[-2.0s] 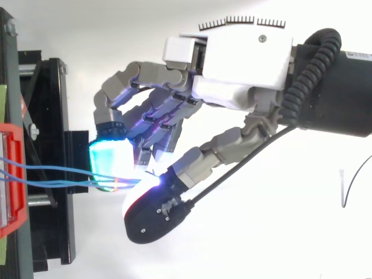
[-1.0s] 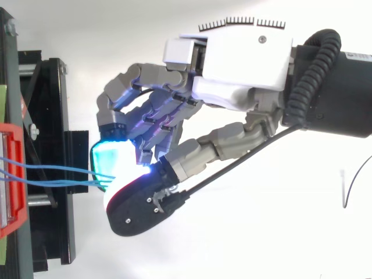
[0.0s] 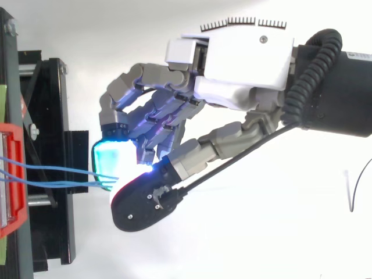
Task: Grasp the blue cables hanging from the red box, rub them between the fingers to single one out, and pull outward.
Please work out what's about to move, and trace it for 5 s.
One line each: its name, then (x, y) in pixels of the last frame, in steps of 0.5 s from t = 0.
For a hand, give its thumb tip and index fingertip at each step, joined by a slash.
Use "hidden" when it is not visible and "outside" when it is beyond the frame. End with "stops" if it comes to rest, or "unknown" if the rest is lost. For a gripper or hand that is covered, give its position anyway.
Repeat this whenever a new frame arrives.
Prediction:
blue cable: (70, 185) (69, 187) (69, 187) (69, 188) (68, 188) (68, 190) (67, 193) (66, 194) (66, 195) (64, 195) (63, 196)
blue cable: (67, 183) (67, 185) (67, 185) (67, 185) (67, 186) (66, 188) (65, 191) (64, 191) (64, 192) (62, 193) (60, 194)
five-fingered robot hand: (113, 219)/(112, 191) (122, 227)/(110, 190) (118, 223)/(110, 190) (114, 218)/(110, 190) (115, 219)/(110, 190) (121, 222)/(109, 190) (116, 220)/(109, 190) (117, 222)/(108, 191) (117, 224)/(108, 193) (115, 222)/(107, 193) (111, 219)/(107, 192)

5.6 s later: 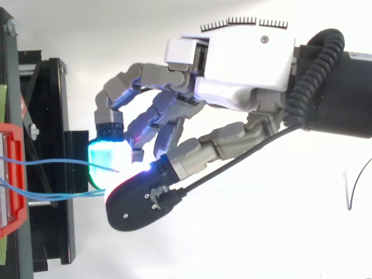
blue cable: (67, 161) (67, 162) (66, 163) (66, 162) (65, 160) (65, 160) (64, 161) (64, 161) (62, 152) (61, 144) (60, 141)
blue cable: (61, 198) (47, 195) (34, 192) (34, 192) (38, 192) (44, 191) (46, 192) (48, 191) (50, 190) (53, 189) (53, 188)
blue cable: (58, 195) (45, 191) (32, 187) (31, 187) (33, 187) (40, 185) (42, 186) (37, 187) (40, 186) (43, 185) (45, 185)
five-fingered robot hand: (107, 216)/(106, 192) (104, 214)/(106, 191) (100, 213)/(106, 191) (98, 210)/(106, 191) (96, 208)/(106, 191) (94, 205)/(106, 191) (88, 203)/(103, 191) (88, 202)/(103, 191) (89, 191)/(103, 179) (90, 180)/(103, 167) (94, 176)/(107, 163)

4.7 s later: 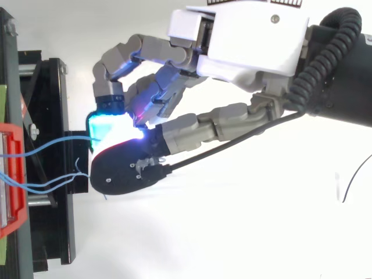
five-fingered robot hand: (91, 176)/(103, 163) (96, 176)/(109, 163) (99, 177)/(112, 165) (99, 176)/(110, 166) (96, 176)/(106, 166) stops

